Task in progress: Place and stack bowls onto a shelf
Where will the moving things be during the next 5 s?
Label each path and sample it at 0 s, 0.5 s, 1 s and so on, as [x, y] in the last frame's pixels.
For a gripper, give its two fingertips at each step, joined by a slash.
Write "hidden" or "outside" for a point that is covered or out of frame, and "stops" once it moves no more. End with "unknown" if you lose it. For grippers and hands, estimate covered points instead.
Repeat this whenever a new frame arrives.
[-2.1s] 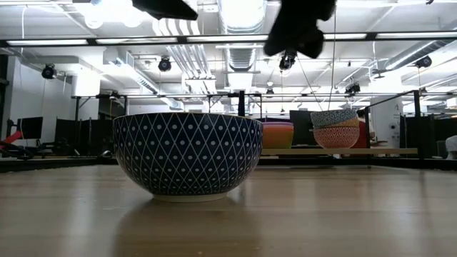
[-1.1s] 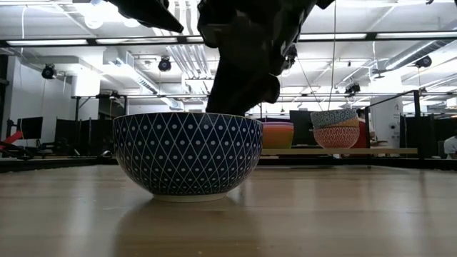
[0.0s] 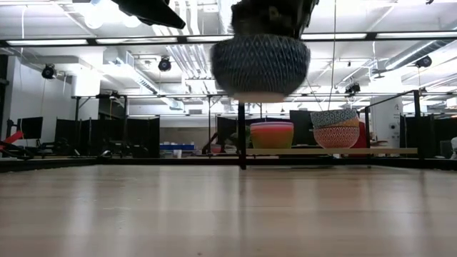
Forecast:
navy patterned bowl: [261, 68] [295, 73] [326, 99] [329, 108] [331, 111] [331, 111] [331, 110] [330, 107] [328, 106] [331, 108] [331, 109]
robot's left gripper: [184, 26]/[182, 25] [184, 26]/[182, 25] [184, 26]/[182, 25] [184, 26]/[182, 25] [184, 27]/[182, 26] [184, 27]/[182, 26] [183, 27]/[182, 26] [183, 27]/[182, 26] [183, 27]/[182, 26] [174, 28]/[172, 28] outside
robot's right gripper: [256, 90]/[256, 90] [300, 77]/[301, 78] [339, 101]/[340, 101] [339, 111]/[344, 111] [333, 97]/[343, 98] [306, 95]/[306, 95] [304, 109]/[304, 109] [307, 111]/[307, 111] [315, 92]/[315, 92] [311, 68]/[311, 68] [330, 61]/[330, 61]

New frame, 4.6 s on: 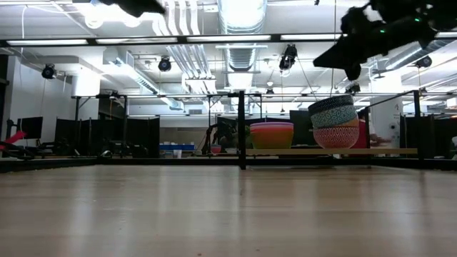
robot's left gripper: [166, 16]/[163, 15] outside [113, 35]/[111, 34] [90, 24]/[87, 21] [93, 37]/[90, 34] stops
robot's right gripper: [313, 63]/[313, 63] [333, 63]/[333, 63] [340, 64]/[340, 64] [355, 45]/[355, 45] [358, 71]/[358, 71] [356, 82]/[356, 82] stops

